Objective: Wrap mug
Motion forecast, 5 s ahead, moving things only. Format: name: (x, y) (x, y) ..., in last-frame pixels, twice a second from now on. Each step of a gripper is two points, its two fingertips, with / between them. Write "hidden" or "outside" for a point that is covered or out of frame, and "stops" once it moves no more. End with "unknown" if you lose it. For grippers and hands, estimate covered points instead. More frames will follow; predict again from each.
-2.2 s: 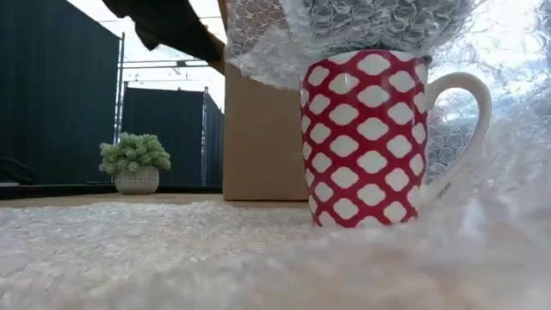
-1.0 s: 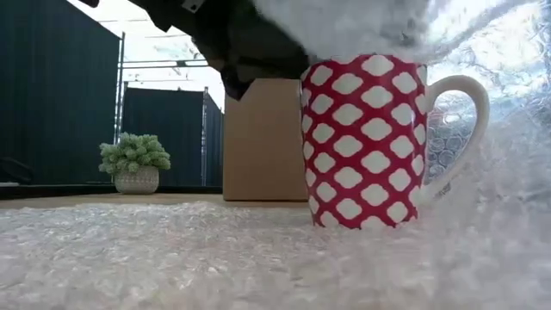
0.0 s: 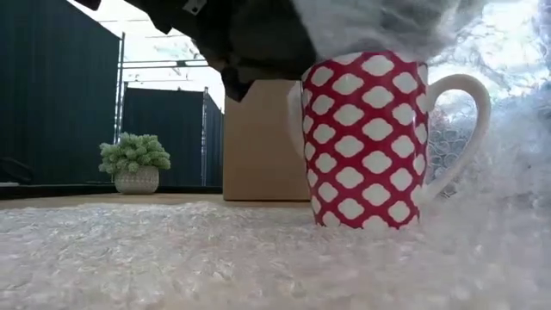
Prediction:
right gripper: (392, 47)/(418, 53) (392, 36)/(409, 34) (386, 18)/(406, 16) (365, 43)/(389, 78) (366, 46)/(392, 73) (349, 38)/(375, 32) (360, 51)/(389, 50) (377, 63)/(408, 68) (386, 65)/(416, 70) (370, 58)/(397, 59) (375, 62)/(403, 63)

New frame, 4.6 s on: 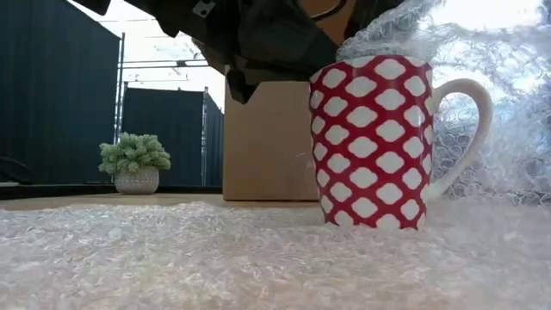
red and white patterned mug: (384, 141) (385, 142) (384, 141) (384, 141) (384, 141) (394, 134) (396, 140) (394, 142) (393, 140) (396, 139) (398, 141)
right gripper: (366, 56)/(392, 56) (377, 63)/(406, 65) (370, 56)/(396, 56) (353, 41)/(379, 36) (366, 39)/(396, 36) (375, 43)/(405, 41) (378, 57)/(411, 56) (379, 46)/(411, 46) (375, 22)/(403, 19) (383, 47)/(413, 47) (383, 59)/(418, 59)

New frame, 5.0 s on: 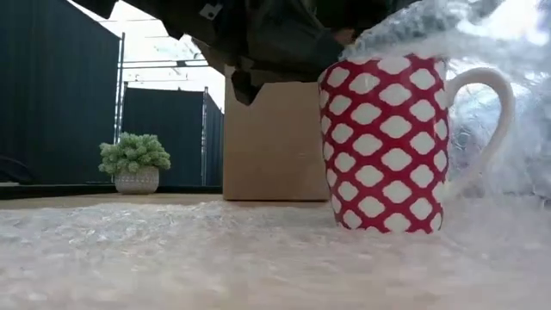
red and white patterned mug: (398, 141) (378, 146) (375, 147) (383, 146) (389, 145) stops
bubble wrap sheet: (365, 204) (356, 201) (355, 201) (359, 203) (362, 205) (362, 205) (362, 204) (362, 204) (353, 199) (315, 177) (405, 136)
left gripper: (379, 77)/(369, 84) (341, 102)/(332, 109) (337, 102)/(328, 109) (356, 86)/(346, 94) (372, 72)/(360, 81) outside outside outside (73, 207)/(47, 222) (118, 107)/(96, 120) (339, 27)/(325, 36)
right gripper: (383, 59)/(418, 59) (387, 34)/(421, 28) (404, 54)/(434, 56) (428, 103)/(453, 123) (447, 139)/(468, 173) (446, 125)/(463, 157) (444, 111)/(457, 141) (443, 108)/(456, 138) (443, 106)/(456, 134) (443, 100)/(456, 130) (447, 96)/(460, 133)

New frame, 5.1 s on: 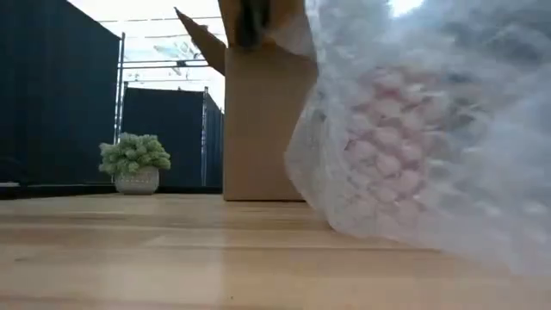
red and white patterned mug: (392, 145) (387, 151) (385, 149) (386, 150) (388, 149) (395, 148) (404, 148) (408, 147) (414, 146) stops
bubble wrap sheet: (430, 127) (430, 131) (429, 131) (430, 130) (432, 129) (438, 129) (442, 129) (443, 128) (446, 126) (447, 126) (451, 127)
left gripper: (392, 13)/(379, 22) (392, 82)/(381, 89) (389, 82)/(379, 89) (360, 39)/(348, 47) (302, 105)/(295, 110) (364, 71)/(356, 78) (372, 88)/(364, 95) (373, 88)/(365, 95) (372, 88)/(363, 95) outside (405, 39)/(396, 47)
right gripper: (448, 95)/(461, 133) (435, 30)/(461, 39) (426, 28)/(456, 33) (432, 31)/(466, 31) (441, 34)/(472, 31) (446, 34)/(473, 32) (423, 39)/(456, 32) (371, 59)/(404, 52) (366, 66)/(404, 62) (377, 58)/(412, 57) (413, 63)/(448, 61)

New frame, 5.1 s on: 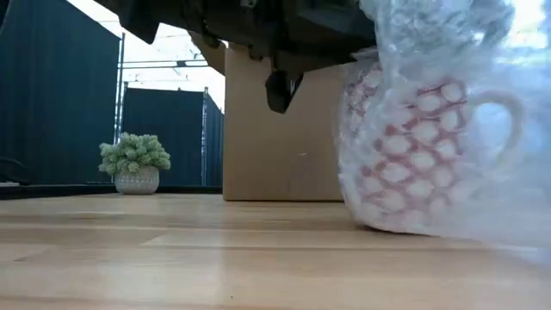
red and white patterned mug: (415, 146) (418, 150) (420, 152) (423, 153) (429, 153) (431, 153) (437, 152) stops
left gripper: (405, 39)/(396, 47) (393, 73)/(386, 83) (398, 72)/(391, 82) (398, 63)/(393, 75) (401, 43)/(398, 53) (405, 46)/(401, 56) (405, 71)/(399, 84) stops
right gripper: (422, 65)/(456, 62) (426, 19)/(452, 33) outside (408, 83)/(445, 128) (405, 112)/(441, 165) (407, 96)/(445, 133) (413, 56)/(448, 53) (412, 59)/(446, 56) (410, 62)/(445, 58) (409, 57)/(442, 62) (412, 19)/(435, 69)

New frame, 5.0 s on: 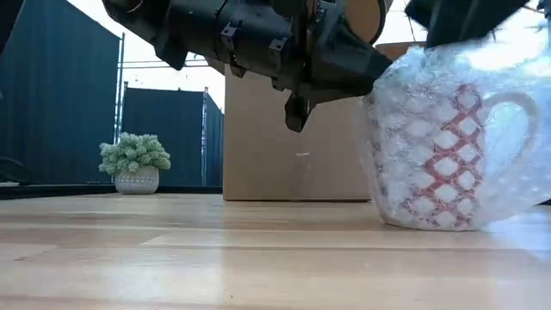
red and white patterned mug: (437, 152) (428, 152) (430, 151) (431, 151) (433, 150) (435, 149) (440, 150) (456, 156) (488, 156) (518, 150) (522, 148)
bubble wrap sheet: (461, 133) (449, 143) (452, 139) (454, 136) (456, 134) (457, 134) (460, 135) (467, 138) (490, 142) (515, 140) (518, 140)
left gripper: (406, 73)/(400, 86) (409, 74)/(403, 87) (409, 75)/(403, 88) (410, 77)/(404, 89) (410, 77)/(404, 90) (410, 77)/(404, 90) (406, 90)/(399, 102) (402, 107)/(395, 120) (409, 96)/(403, 110) (415, 86)/(409, 100) (414, 87)/(408, 101)
right gripper: (412, 19)/(435, 69) (405, 82)/(452, 131) (403, 60)/(433, 105) (401, 39)/(414, 79) (398, 41)/(409, 75) (394, 58)/(414, 85) (393, 52)/(412, 79) (401, 38)/(420, 70) (440, 70)/(481, 89) (494, 96)/(541, 105) (508, 108)/(547, 116)

